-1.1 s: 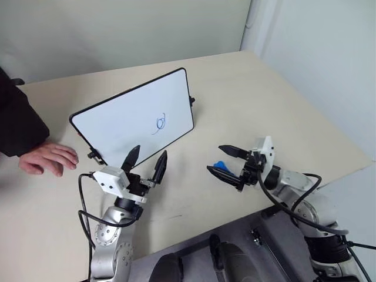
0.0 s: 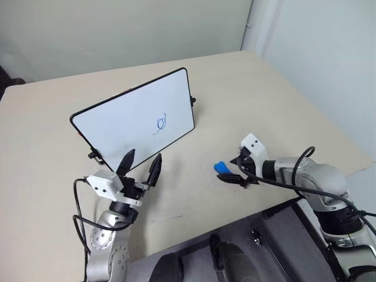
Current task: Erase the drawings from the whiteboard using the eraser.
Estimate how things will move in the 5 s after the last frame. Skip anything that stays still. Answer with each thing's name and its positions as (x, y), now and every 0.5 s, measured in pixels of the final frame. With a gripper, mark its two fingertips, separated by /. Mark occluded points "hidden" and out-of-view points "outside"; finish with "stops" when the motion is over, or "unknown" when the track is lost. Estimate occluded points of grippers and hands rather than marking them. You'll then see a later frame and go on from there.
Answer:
blue eraser: (224, 170) (224, 170) (214, 159) (191, 117) (170, 120) (146, 129) (156, 120) (163, 118) (152, 132) (143, 120) (145, 121)
left gripper: (135, 149)/(160, 153) (135, 150)/(160, 154) (134, 149)/(160, 153) (134, 146)/(160, 150) (129, 148)/(156, 152) (124, 151)/(151, 155) (124, 151)/(151, 154) (125, 149)/(152, 153) stops
right gripper: (217, 176)/(230, 162) (223, 177)/(231, 168) (212, 164)/(220, 159) (189, 122)/(197, 119) (169, 125)/(177, 121) (146, 135)/(152, 128) (155, 126)/(161, 117) (161, 122)/(166, 114) (148, 137)/(155, 128) (142, 125)/(147, 118) (144, 126)/(148, 118)

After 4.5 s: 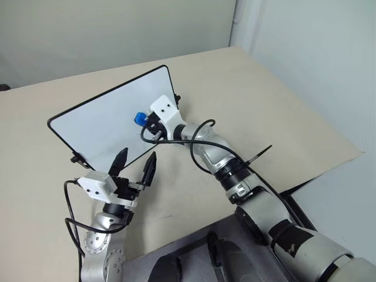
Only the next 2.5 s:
blue eraser: (143, 120) (145, 121) (147, 122) (152, 125) (184, 138) (215, 152)
left gripper: (128, 147)/(154, 151) (127, 148)/(154, 152) (127, 149)/(154, 152) (128, 149)/(155, 152) (136, 146)/(162, 151) (144, 144)/(169, 150)
right gripper: (142, 125)/(147, 118) (144, 126)/(148, 118) (145, 126)/(149, 118) (150, 130)/(154, 121) (182, 144)/(186, 134) (214, 157)/(218, 147)

